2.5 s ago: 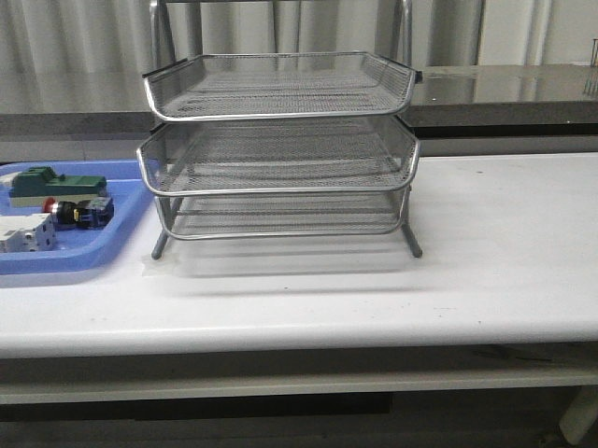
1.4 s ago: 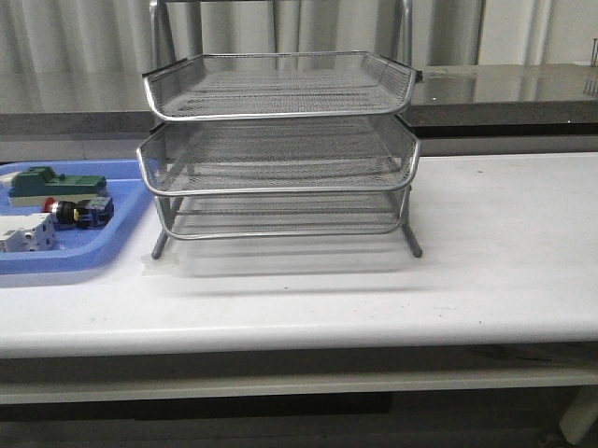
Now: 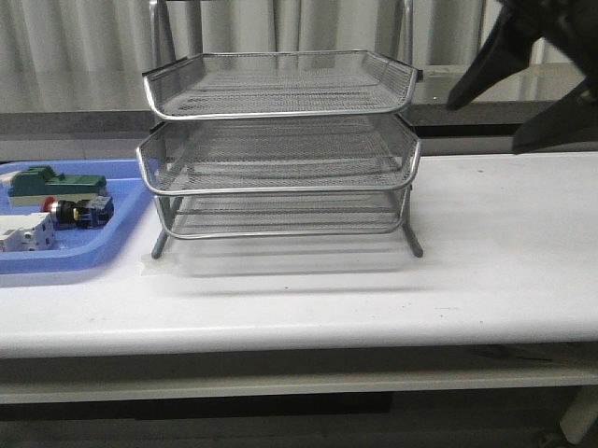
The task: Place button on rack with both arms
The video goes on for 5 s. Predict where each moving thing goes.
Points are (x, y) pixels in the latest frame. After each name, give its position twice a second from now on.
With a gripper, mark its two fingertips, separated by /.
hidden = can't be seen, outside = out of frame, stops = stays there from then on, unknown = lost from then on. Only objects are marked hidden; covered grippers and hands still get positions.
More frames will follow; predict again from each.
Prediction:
silver mesh tray: (278, 155) (278, 155) (278, 155) (278, 167) (277, 179) (278, 189) stops
robot's right gripper: (458, 107)/(509, 143) (383, 131)/(423, 163) (375, 175)/(400, 195) (376, 177)/(388, 187) (409, 221)/(423, 232) (417, 235)/(460, 266) (426, 167)/(484, 206) outside outside outside outside

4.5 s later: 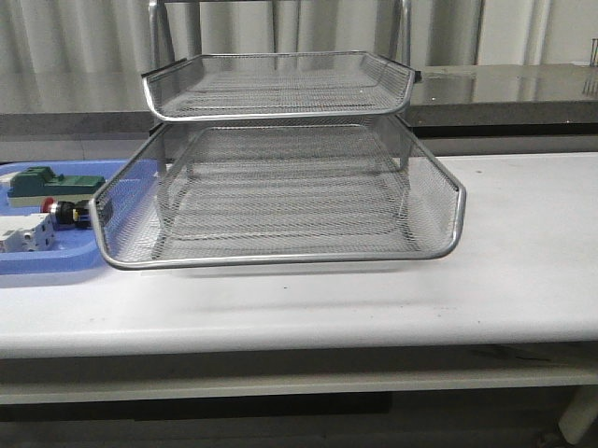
robot's left gripper: outside outside outside outside outside outside outside outside outside/(1, 23) (35, 94)/(59, 115) (54, 152)/(73, 174)

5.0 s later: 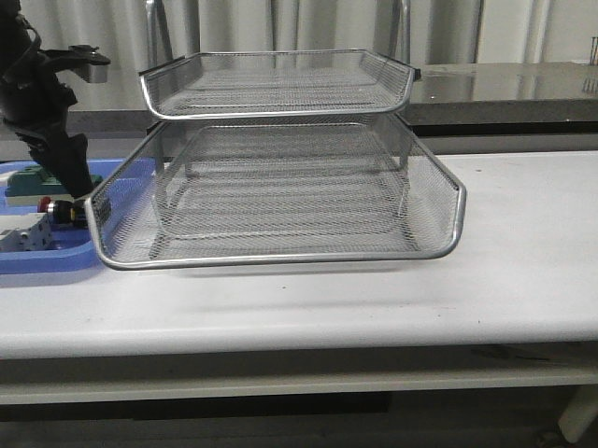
red push button switch: (78, 212) (78, 212) (77, 212) (76, 211) (76, 211) (76, 194) (74, 167) (63, 104) (34, 38) (4, 2) (130, 12)
robot's left gripper: (54, 152)/(73, 174) (62, 154)/(78, 177) (70, 175)/(86, 198) (76, 184)/(92, 206) (80, 193)/(96, 214) (87, 203)/(94, 212) (85, 146)/(94, 155) (71, 93)/(84, 100) (22, 9)/(39, 17) outside outside

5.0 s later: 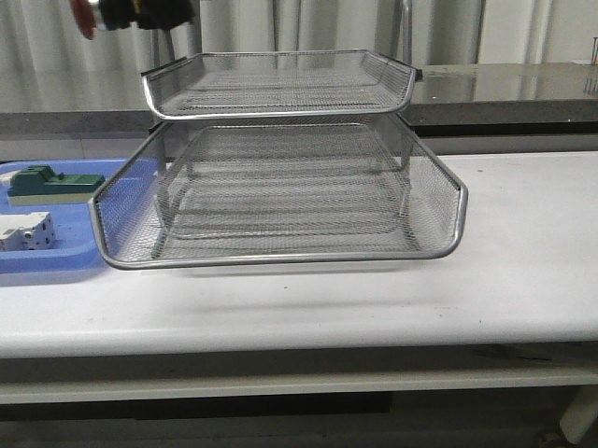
red push button switch: (130, 12) (249, 126) (265, 148) (275, 167) (285, 186) stops
robot's left gripper: outside (274, 97)/(286, 108) (290, 122)/(303, 134) (291, 123)/(309, 140) (294, 78)/(315, 91) outside outside outside outside outside outside

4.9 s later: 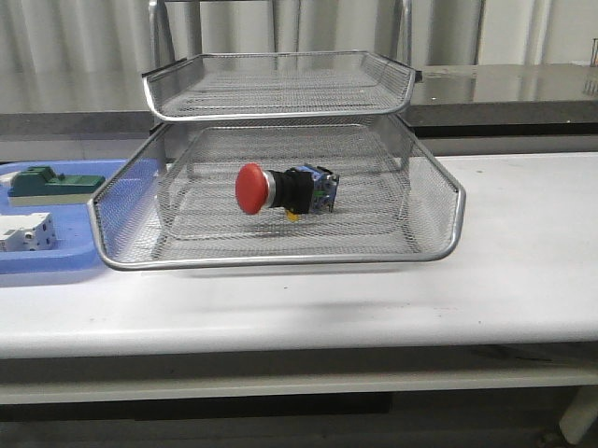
silver mesh tray: (278, 190) (278, 190) (278, 190) (278, 190) (278, 190) (278, 190) (278, 190) (279, 172) (279, 150) stops
red push button switch: (287, 189) (287, 189) (287, 189) (287, 189) (287, 189) (287, 189) (287, 189) (286, 164) (278, 144) (276, 140) (276, 139)
robot's right gripper: outside outside outside outside (477, 253)/(477, 253) (327, 330)/(327, 330) (311, 325)/(311, 325) (331, 255)/(331, 255) (336, 214)/(336, 214) (337, 194)/(337, 194) (355, 147)/(355, 147)

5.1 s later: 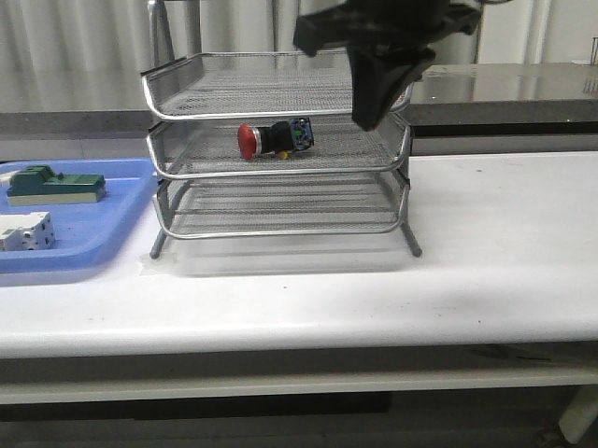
robot's right gripper: (364, 121)/(364, 121) (565, 25)/(565, 25) outside outside outside outside outside outside outside stops

